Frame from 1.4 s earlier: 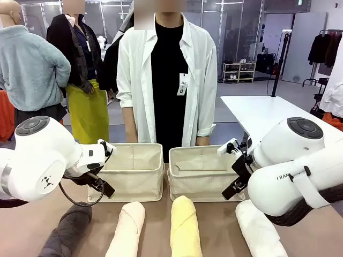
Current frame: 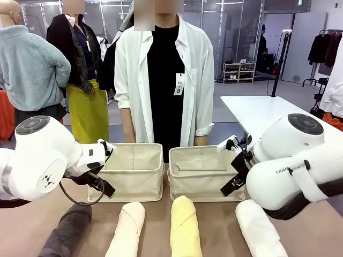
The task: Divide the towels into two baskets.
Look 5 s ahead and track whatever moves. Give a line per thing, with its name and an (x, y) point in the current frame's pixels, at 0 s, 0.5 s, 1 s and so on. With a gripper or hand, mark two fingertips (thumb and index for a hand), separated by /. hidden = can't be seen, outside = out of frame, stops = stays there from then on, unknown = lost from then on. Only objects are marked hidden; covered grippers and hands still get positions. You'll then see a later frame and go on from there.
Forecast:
hand on the left: (135, 150)/(131, 157) (135, 151)/(130, 157) (134, 151)/(130, 157) (134, 151)/(130, 157) (135, 151)/(131, 157) (140, 148)/(136, 155) (148, 146)/(144, 153) (149, 144)/(144, 152) (145, 145)/(140, 152) (135, 146)/(131, 153) (131, 147)/(126, 154)
hand on the right: (195, 153)/(199, 159) (194, 153)/(199, 159) (194, 153)/(198, 159) (194, 153)/(198, 159) (194, 153)/(198, 159) (202, 145)/(207, 149) (211, 131)/(215, 137) (205, 134)/(211, 145) (201, 134)/(207, 145) (196, 134)/(203, 146) (194, 134)/(202, 146)
robot's left gripper: (112, 196)/(95, 184) (111, 188)/(98, 184) (75, 177)/(79, 185) (22, 168)/(34, 181) outside outside stops
robot's right gripper: (241, 181)/(224, 193) (241, 178)/(225, 185) (247, 175)/(244, 168) (292, 183)/(296, 167) (337, 195)/outside outside outside outside outside (316, 190)/(312, 171) (282, 191)/(269, 177)

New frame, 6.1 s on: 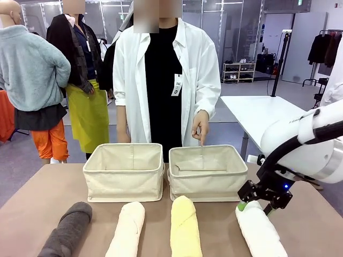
white rolled towel: (261, 231) (264, 234) (262, 234) (259, 232) (261, 219) (259, 206) (254, 192) (248, 178) (231, 160) (216, 154) (208, 159)
hand on the right: (193, 134)/(202, 146) (194, 134)/(203, 147) (195, 134)/(204, 147) (196, 134)/(205, 147) (196, 135)/(205, 148) (197, 136)/(206, 148) (197, 136)/(206, 148) (197, 136)/(206, 149) (196, 137)/(205, 149) (196, 140)/(204, 151) (198, 146)/(204, 154)
robot's right gripper: (265, 214)/(241, 208) (265, 224)/(242, 222) (257, 227)/(246, 226) (254, 225)/(244, 225) (247, 208)/(239, 211) (230, 203)/(230, 212) (233, 205)/(234, 215) (231, 189)/(233, 198) (213, 153)/(216, 160) (196, 153)/(198, 159) (192, 157)/(194, 163)

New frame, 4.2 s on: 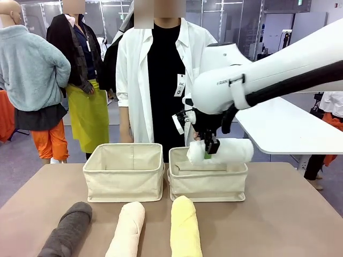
white rolled towel: (220, 152) (213, 156) (205, 161) (201, 165) (200, 169) stops
hand on the right: (195, 137)/(204, 149) (197, 142)/(204, 152) (199, 148)/(204, 156) (200, 152)/(204, 158) (198, 153)/(202, 159) (197, 153)/(201, 160) (197, 153)/(201, 160) (197, 153)/(201, 160) (198, 153)/(202, 160) (198, 153)/(202, 160) (201, 153)/(204, 160)
robot's right gripper: (205, 151)/(207, 157) (194, 156)/(196, 162) (192, 153)/(195, 162) (193, 149)/(197, 161) (194, 148)/(197, 160) (194, 150)/(197, 162) (194, 149)/(197, 161) (214, 135)/(214, 145) (249, 155)/(246, 156) (310, 180)/(313, 172) (330, 201)/(336, 187)

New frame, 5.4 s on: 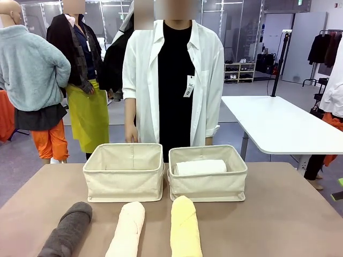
dark gray rolled towel: (66, 233) (66, 233) (66, 233) (66, 233) (66, 233) (66, 233) (66, 233) (66, 233) (66, 234) (67, 233) (58, 220)
hand on the left: (136, 142)/(130, 148) (135, 136)/(131, 146) (132, 135)/(128, 147) (129, 137)/(124, 149) (124, 137)/(121, 150) (121, 136)/(118, 150) stops
hand on the right: (205, 154)/(208, 160) (216, 153)/(220, 159) (217, 153)/(220, 159) (214, 154)/(217, 160) (206, 153)/(209, 160) (199, 153)/(203, 159) stops
robot's left gripper: outside outside outside (12, 176)/(20, 191) (51, 187)/(47, 197) (59, 199)/(45, 205) (72, 208)/(56, 212) (79, 219)/(63, 222) (82, 225)/(69, 227) (81, 226)/(76, 226) (80, 216)/(73, 217)

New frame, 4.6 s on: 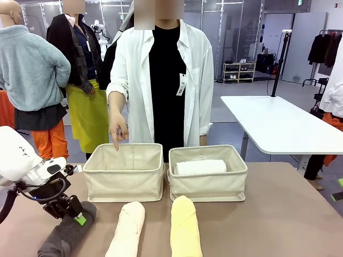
dark gray rolled towel: (68, 232) (56, 217) (50, 205) (66, 207) (70, 205) (92, 173) (113, 153) (123, 153) (125, 157) (130, 163) (135, 169)
hand on the left: (120, 137)/(117, 151) (121, 138)/(118, 151) (122, 138)/(119, 152) (123, 138)/(120, 152) (124, 138)/(121, 152) (126, 138)/(124, 151) (134, 136)/(131, 147) (136, 144)/(132, 152) (136, 148)/(131, 155) stops
robot's left gripper: (80, 225)/(77, 225) (78, 210)/(71, 210) (67, 198)/(66, 192) (84, 211)/(90, 199) (85, 211)/(90, 199) (105, 175)/(110, 165) (123, 154)/(126, 147) (131, 156)/(135, 150) (131, 162)/(138, 150) stops

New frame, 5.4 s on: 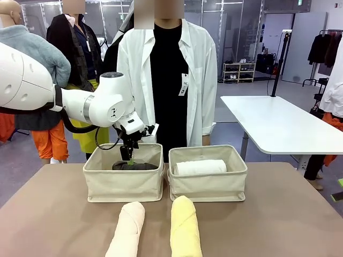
hand on the left: (136, 149)/(132, 156) (137, 149)/(132, 156) (140, 147)/(134, 155) (141, 147)/(135, 155) (140, 147)/(134, 155) (138, 146)/(133, 154) (133, 133)/(129, 138) (132, 137)/(128, 149) (129, 136)/(125, 149) (126, 135)/(122, 148) (124, 134)/(121, 148)
hand on the right: (202, 152)/(205, 158) (202, 153)/(205, 160) (202, 153)/(205, 160) (202, 153)/(205, 160) (203, 153)/(207, 160) (208, 153)/(211, 160) (217, 153)/(220, 159) (220, 151)/(223, 158) (214, 152)/(218, 158) (203, 153)/(207, 159) (196, 153)/(200, 160)
robot's left gripper: (131, 163)/(137, 148) (130, 161)/(136, 146) (108, 144)/(113, 135) (52, 149)/(64, 150) outside/(15, 192) outside/(4, 200) outside/(5, 203) outside/(5, 203) outside/(5, 203) (19, 192)/(25, 203) (74, 188)/(69, 202)

